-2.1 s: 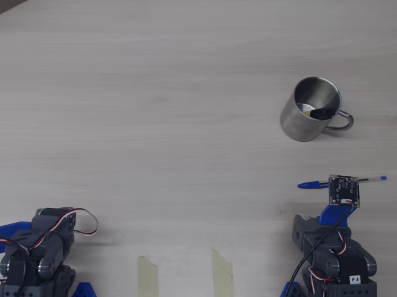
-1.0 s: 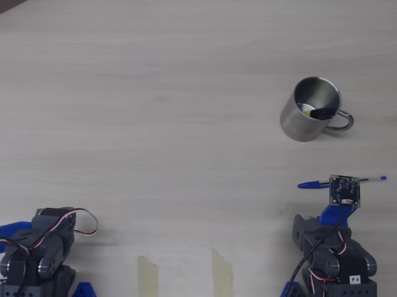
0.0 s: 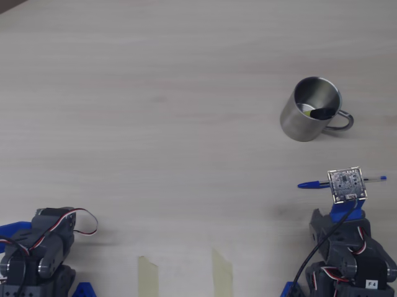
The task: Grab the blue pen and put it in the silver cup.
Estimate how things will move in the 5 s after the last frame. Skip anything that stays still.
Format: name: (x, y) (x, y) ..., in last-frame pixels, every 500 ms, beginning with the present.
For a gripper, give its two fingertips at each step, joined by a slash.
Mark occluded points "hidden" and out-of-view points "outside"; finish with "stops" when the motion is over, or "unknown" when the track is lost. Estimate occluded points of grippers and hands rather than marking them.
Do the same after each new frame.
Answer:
blue ballpoint pen: (342, 182) (342, 182) (342, 182) (342, 182) (342, 182) (342, 182) (342, 182) (342, 182) (342, 184) (341, 191) (343, 192)
gripper: (319, 205)/(332, 192) (334, 209)/(343, 193) (352, 215)/(358, 198) (360, 198)/(364, 180) (363, 188)/(361, 170) (363, 183)/(360, 166) (354, 186)/(350, 171) (349, 190)/(344, 175) (352, 197)/(347, 183) (353, 201)/(352, 199) (355, 196)/(355, 195)

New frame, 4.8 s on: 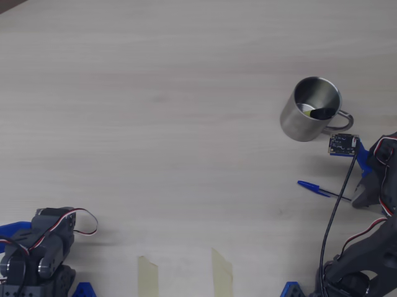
blue ballpoint pen: (340, 196) (348, 186) (350, 172) (353, 157) (349, 125) (341, 102) (337, 79) (332, 53) (324, 43) (329, 51) (326, 66)
gripper: (353, 201)/(352, 199) (360, 191)/(360, 189) (368, 186)/(368, 184) (369, 161)/(369, 158) (365, 131)/(365, 129) (358, 111)/(359, 109) (348, 89)/(349, 87) (344, 66)/(345, 64) (334, 53)/(336, 52) (332, 59)/(334, 59) (323, 77)/(325, 76)

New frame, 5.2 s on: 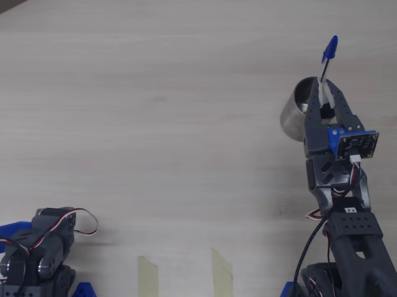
blue ballpoint pen: (324, 72) (308, 78) (302, 70) (303, 65) (314, 63) (322, 63) (326, 66) (325, 67) (325, 66) (318, 74) (308, 88)
gripper: (322, 79)/(324, 78) (305, 87)/(307, 86) (297, 76)/(299, 75) (300, 71)/(302, 70) (310, 70)/(312, 69) (329, 72)/(331, 71) (324, 79)/(326, 78) (322, 78)/(324, 77) (322, 78)/(324, 77) (322, 77)/(329, 74) (322, 77)/(329, 74)

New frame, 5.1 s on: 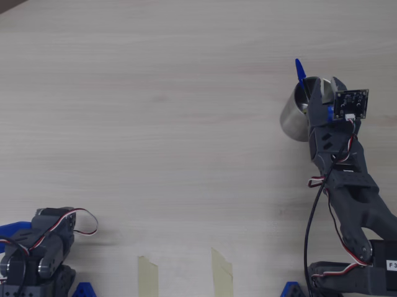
gripper: (322, 77)/(329, 73) (320, 58)/(326, 55) (321, 60)/(325, 58) (330, 81)/(330, 81) (334, 113)/(335, 113) (334, 124)/(335, 124) (324, 151)/(324, 150) (312, 178)/(313, 178) (308, 201)/(308, 201) (306, 215)/(306, 215) (306, 216)/(306, 215)

